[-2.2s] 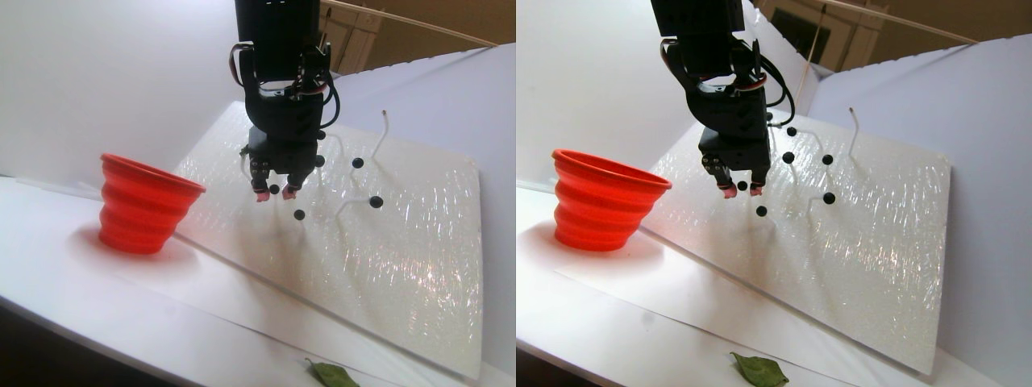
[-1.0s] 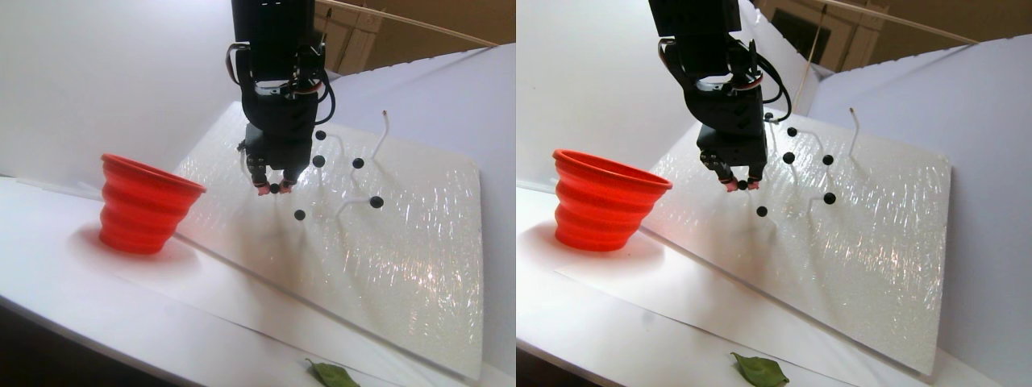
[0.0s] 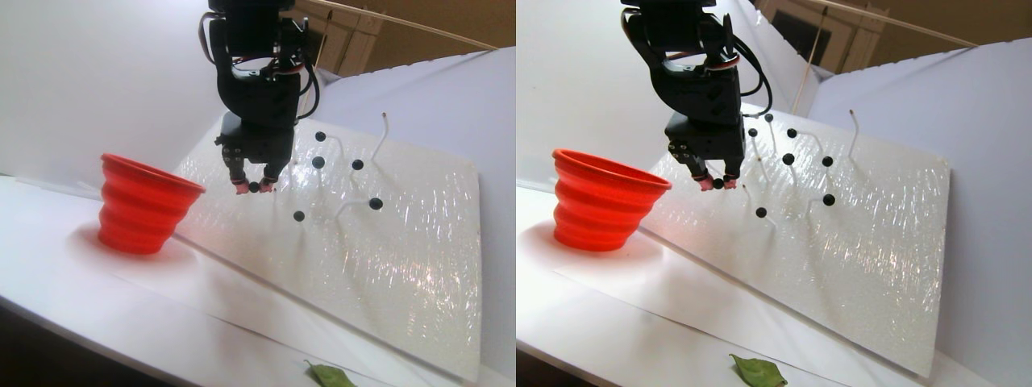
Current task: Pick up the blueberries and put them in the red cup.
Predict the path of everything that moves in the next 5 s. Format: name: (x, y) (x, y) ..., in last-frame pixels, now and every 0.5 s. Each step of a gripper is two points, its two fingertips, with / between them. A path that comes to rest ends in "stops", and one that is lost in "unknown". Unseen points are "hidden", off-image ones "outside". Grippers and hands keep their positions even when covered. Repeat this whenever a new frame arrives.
dark blueberry: (253, 187) (234, 171) (218, 160) (196, 159) (185, 155) hidden hidden hidden hidden hidden hidden
black gripper with pink tips: (242, 190)/(266, 187) (223, 173)/(246, 172) (205, 162)/(229, 163) (184, 160)/(208, 162) (169, 154)/(195, 159) (165, 151)/(194, 156) (176, 145)/(207, 148) (200, 139)/(231, 142) (221, 135)/(252, 136) (240, 132)/(272, 132) (257, 136)/(288, 136)

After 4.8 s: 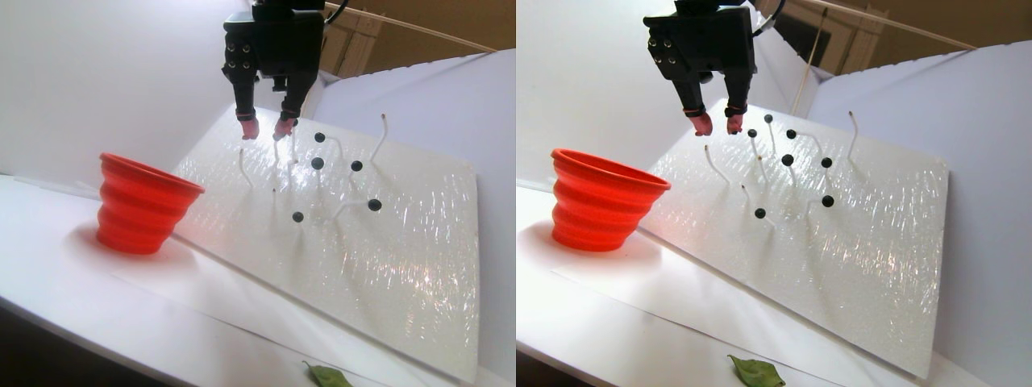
black gripper with pink tips: (250, 131)/(281, 131) (267, 144)/(298, 143) (281, 163)/(313, 161) (289, 182)/(323, 178) (292, 193)/(326, 190) (294, 200)/(326, 197) (288, 205)/(320, 202) (284, 209)/(315, 205) (283, 211)/(313, 206) stops

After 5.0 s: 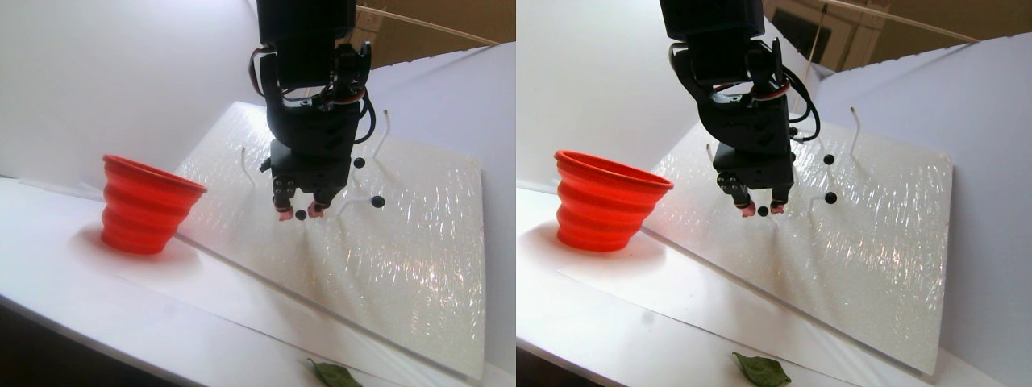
dark blueberry: (298, 214) (299, 214) (302, 214) (302, 216) (292, 221) (278, 207) (262, 192) (236, 176) (211, 162) (190, 155) (169, 150)
black gripper with pink tips: (285, 216)/(314, 214) (289, 214)/(314, 211) (289, 218)/(314, 214) (289, 220)/(313, 216) (279, 224)/(305, 221) (265, 209)/(291, 207) (248, 194)/(275, 191) (223, 176)/(249, 177) (198, 162)/(224, 164) (177, 155)/(203, 158) (156, 148)/(182, 153)

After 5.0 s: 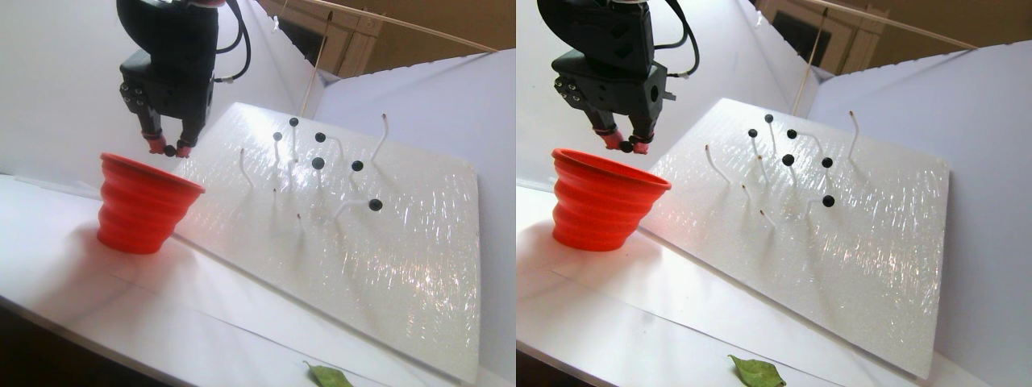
black gripper with pink tips: (156, 148)/(182, 153) (152, 150)/(181, 155) (171, 140)/(200, 143) (195, 130)/(224, 132) (213, 118)/(243, 120) (229, 108)/(259, 110) (246, 101)/(276, 102) (263, 94)/(294, 94) (276, 97)/(306, 95) (287, 105)/(318, 102) (292, 110)/(321, 108)

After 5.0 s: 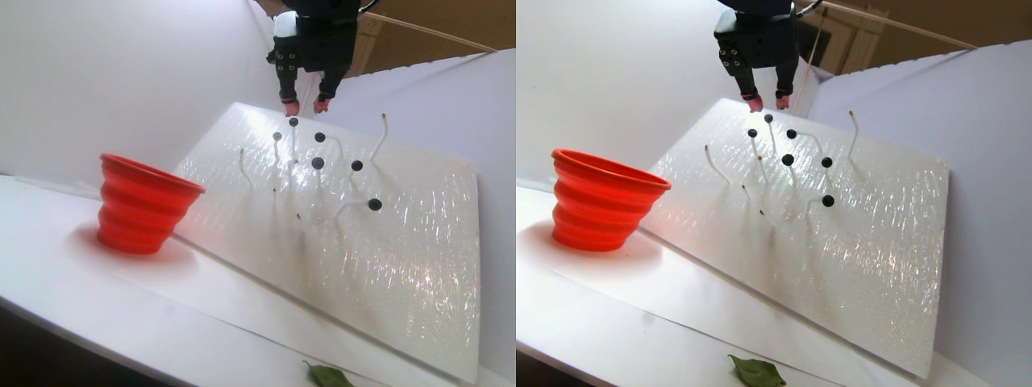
black gripper with pink tips: (292, 110)/(321, 108) (296, 117)/(324, 115) (302, 124)/(329, 123) (306, 130)/(331, 128) (308, 133)/(333, 131) (310, 137)/(334, 134) (310, 139)/(335, 137) (308, 135)/(332, 134) (309, 136)/(331, 134) (306, 137)/(328, 135) (298, 138)/(320, 137)

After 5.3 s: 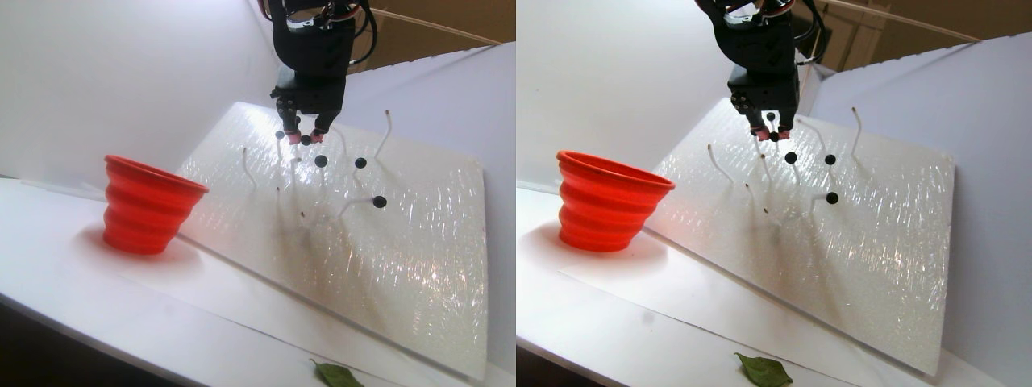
dark blueberry: (305, 140) (285, 133) (266, 126) (242, 122) (216, 121) (201, 129) (185, 137) hidden hidden hidden hidden
black gripper with pink tips: (294, 139)/(316, 139) (274, 131)/(297, 131) (255, 124)/(277, 124) (230, 120)/(254, 121) (203, 118)/(227, 121) (189, 123)/(215, 128) (175, 128)/(202, 134) (167, 130)/(197, 136) (178, 122)/(208, 127) (194, 112)/(225, 115) (208, 103)/(239, 105)

